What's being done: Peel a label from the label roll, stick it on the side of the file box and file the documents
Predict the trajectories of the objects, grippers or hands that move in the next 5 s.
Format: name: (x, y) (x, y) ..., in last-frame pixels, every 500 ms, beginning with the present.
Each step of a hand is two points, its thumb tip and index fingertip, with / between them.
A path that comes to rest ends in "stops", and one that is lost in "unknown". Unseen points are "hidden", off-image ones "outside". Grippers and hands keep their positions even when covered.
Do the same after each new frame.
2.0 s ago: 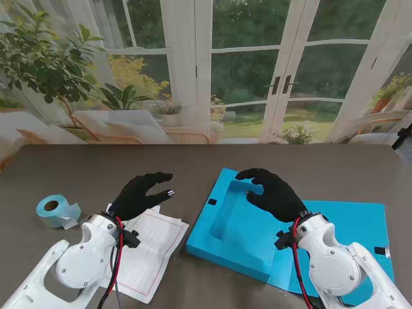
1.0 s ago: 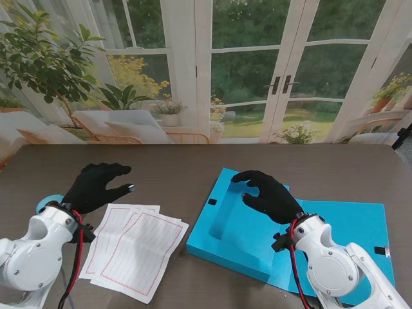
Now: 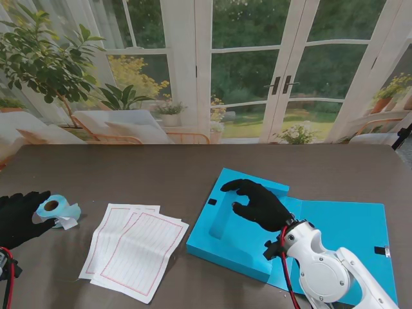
left hand: (57, 221)/(50, 192) (56, 215)/(49, 191) (55, 214)/(48, 192) (56, 218)/(50, 200) (58, 217)/(53, 201) (60, 216)/(56, 200) (61, 216)/(59, 200) (61, 218)/(59, 200) (62, 221)/(59, 200) (60, 223)/(57, 203) (58, 229)/(55, 208)
right hand: (233, 205)/(221, 189) (230, 207)/(218, 193) (231, 209)/(219, 195) (231, 210)/(219, 196) (231, 210)/(220, 197) (232, 211)/(221, 198) (233, 211)/(222, 199) (233, 213)/(222, 200) stops

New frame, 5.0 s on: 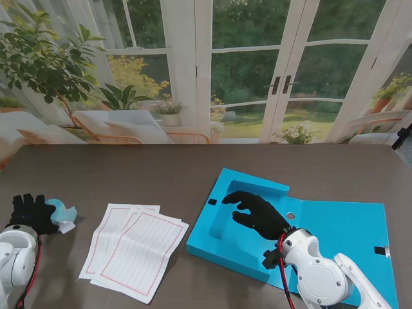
light blue label roll: (55, 214) (56, 216) (59, 216) (63, 217) (67, 218) (71, 218) (85, 208) (123, 192) (156, 183) (170, 186) (182, 189)
small white label: (66, 227) (67, 227) (70, 228) (74, 230) (79, 228) (84, 226) (97, 214) (135, 196) (167, 186) (182, 189) (195, 191)
left hand: (58, 229)/(55, 208) (60, 229)/(55, 209) (63, 229)/(58, 209) (67, 229)/(62, 209) (71, 227)/(66, 209) (75, 226)/(71, 208) (88, 215)/(84, 198) (125, 196)/(120, 181) (156, 186)/(150, 173) (171, 188)/(164, 175) (183, 191)/(176, 178)
right hand: (233, 214)/(222, 202) (233, 214)/(222, 202) (233, 214)/(222, 203) (233, 214)/(222, 203) (234, 214)/(222, 202) (234, 214)/(223, 202) (234, 210)/(223, 199) (233, 199)/(222, 187) (227, 183)/(216, 172) (218, 185)/(211, 169) (210, 187)/(205, 168)

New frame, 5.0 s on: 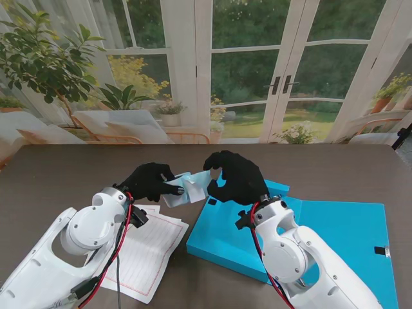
light blue label roll: (182, 189) (184, 190) (185, 191) (185, 192) (185, 191) (185, 191) (179, 191) (166, 189) (135, 189) (99, 197) (82, 209)
small white label: (195, 191) (194, 192) (196, 192) (196, 195) (198, 195) (199, 195) (200, 194) (202, 193) (210, 192) (217, 196) (220, 199)
left hand: (183, 191)/(176, 178) (185, 191)/(178, 179) (187, 191)/(179, 179) (186, 194)/(180, 180) (186, 194)/(180, 180) (186, 194)/(180, 180) (180, 193)/(174, 179) (167, 192)/(161, 178) (139, 192)/(130, 179) (106, 201)/(94, 188) (91, 213)/(80, 200)
right hand: (210, 187)/(205, 168) (199, 192)/(197, 171) (194, 191)/(194, 171) (196, 188)/(197, 174) (198, 186)/(199, 178) (199, 186)/(200, 181) (200, 187)/(202, 182) (204, 186)/(206, 182) (213, 186)/(215, 182) (219, 190)/(222, 186) (222, 192)/(226, 188)

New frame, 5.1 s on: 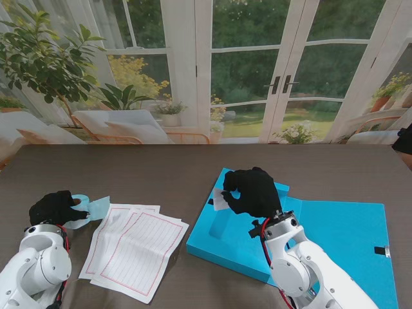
light blue label roll: (80, 211) (76, 219) (71, 225) (68, 228) (66, 225) stops
small white label: (220, 200) (221, 200) (221, 200) (221, 200) (222, 201) (224, 200) (226, 198) (231, 194) (234, 193) (230, 192) (221, 188)
left hand: (89, 215)/(79, 202) (86, 222)/(74, 210) (81, 232)/(70, 217) (76, 234)/(67, 219) (78, 233)/(67, 217) (90, 218)/(77, 204) (105, 199)/(91, 187) (137, 188)/(126, 176) (165, 193)/(158, 182) (183, 195)/(180, 185) (195, 195)/(197, 184)
right hand: (223, 192)/(226, 189) (223, 194)/(226, 190) (223, 194)/(227, 190) (223, 194)/(227, 190) (224, 194)/(227, 190) (226, 193)/(229, 189) (228, 192)/(231, 188) (234, 188)/(237, 184) (237, 187)/(240, 184) (233, 186)/(236, 182) (223, 183)/(226, 179)

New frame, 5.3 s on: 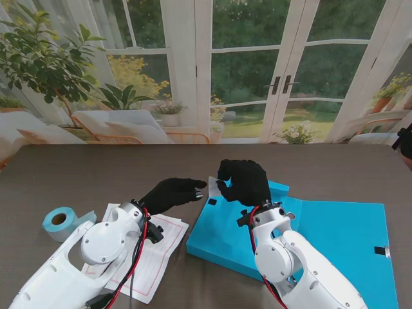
small white label: (215, 187) (215, 188) (216, 188) (214, 186) (213, 185) (212, 186) (211, 187) (209, 185) (208, 181) (204, 180) (192, 181)
left hand: (202, 195)/(207, 184) (209, 194)/(211, 182) (215, 201)/(211, 184) (217, 197)/(215, 179) (216, 193)/(214, 181) (216, 190)/(214, 183) (216, 192)/(214, 184) (216, 191)/(212, 184) (215, 190)/(210, 183) (209, 191)/(204, 184) (196, 192)/(191, 185)

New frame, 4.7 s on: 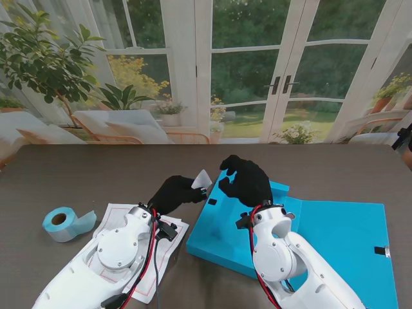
small white label: (202, 180) (185, 182) (178, 184) (176, 187) (176, 188) (176, 189) (176, 191) (176, 192) (176, 192) (173, 192) (174, 189)
blue file box: (290, 236) (290, 236) (290, 236) (290, 236) (289, 236) (287, 235) (286, 234) (284, 234) (275, 229) (268, 226) (263, 222)
left hand: (206, 191)/(201, 184) (189, 192)/(184, 185) (183, 193)/(177, 187) (180, 196)/(175, 189) (181, 197)/(175, 191) (180, 199)/(174, 192) (180, 200)/(174, 193) (180, 201)/(174, 194) (180, 201)/(174, 194) (177, 201)/(172, 194) (177, 198)/(172, 191)
right hand: (220, 183)/(220, 168) (218, 185)/(225, 178) (213, 192)/(222, 191) (210, 194)/(219, 197) (210, 194)/(218, 199) (208, 197)/(216, 200) (206, 199)/(215, 202) (204, 202)/(213, 203) (200, 194)/(210, 197) (202, 185)/(212, 190) (206, 184)/(216, 189)

